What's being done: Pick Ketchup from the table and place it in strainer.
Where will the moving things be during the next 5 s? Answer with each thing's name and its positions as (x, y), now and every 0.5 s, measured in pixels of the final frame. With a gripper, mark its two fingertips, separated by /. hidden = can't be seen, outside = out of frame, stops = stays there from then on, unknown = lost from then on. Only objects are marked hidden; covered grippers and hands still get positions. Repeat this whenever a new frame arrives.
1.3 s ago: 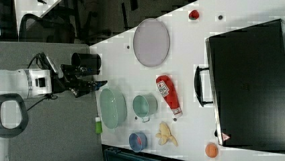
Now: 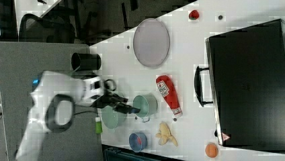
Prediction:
red ketchup bottle: (168, 94) (168, 94) (168, 94) (168, 94) (167, 94) (146, 96) (122, 98) (97, 100) (100, 104) (109, 107) (113, 108)
black robot gripper: (140, 111)/(128, 100) (152, 99)/(145, 94) (163, 92)/(158, 91) (169, 93)/(164, 91) (174, 94)/(169, 92) (154, 97)/(149, 95) (129, 99)/(124, 97) (105, 101)/(100, 100) (107, 106)/(102, 104) (113, 110)/(109, 108) (111, 108)/(102, 104)

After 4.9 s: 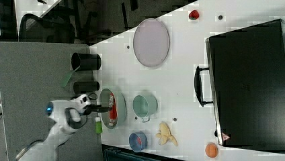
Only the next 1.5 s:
black robot gripper: (112, 109)/(104, 106) (108, 105)/(98, 97) (104, 100)/(92, 88) (101, 97)/(87, 80)

